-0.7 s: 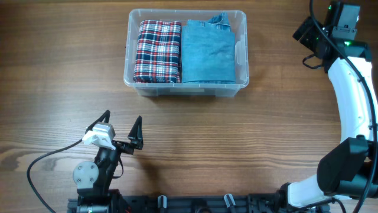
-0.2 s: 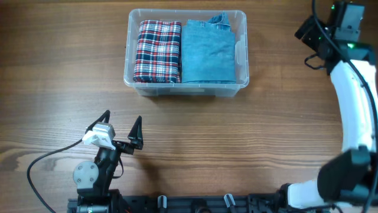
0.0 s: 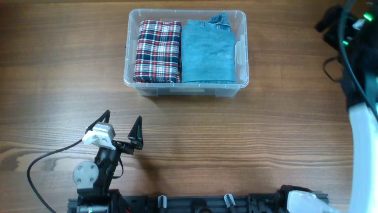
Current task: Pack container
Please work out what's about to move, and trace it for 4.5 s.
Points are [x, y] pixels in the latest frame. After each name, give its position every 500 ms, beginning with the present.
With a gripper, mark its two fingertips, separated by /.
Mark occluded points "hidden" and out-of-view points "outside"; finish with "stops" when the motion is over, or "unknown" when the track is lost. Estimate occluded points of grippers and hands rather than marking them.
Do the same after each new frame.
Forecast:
robot's right gripper: [333, 9]/[363, 31] [355, 33]/outside [317, 64]/[347, 80] [285, 95]/[315, 99] [277, 105]/[306, 107] stops

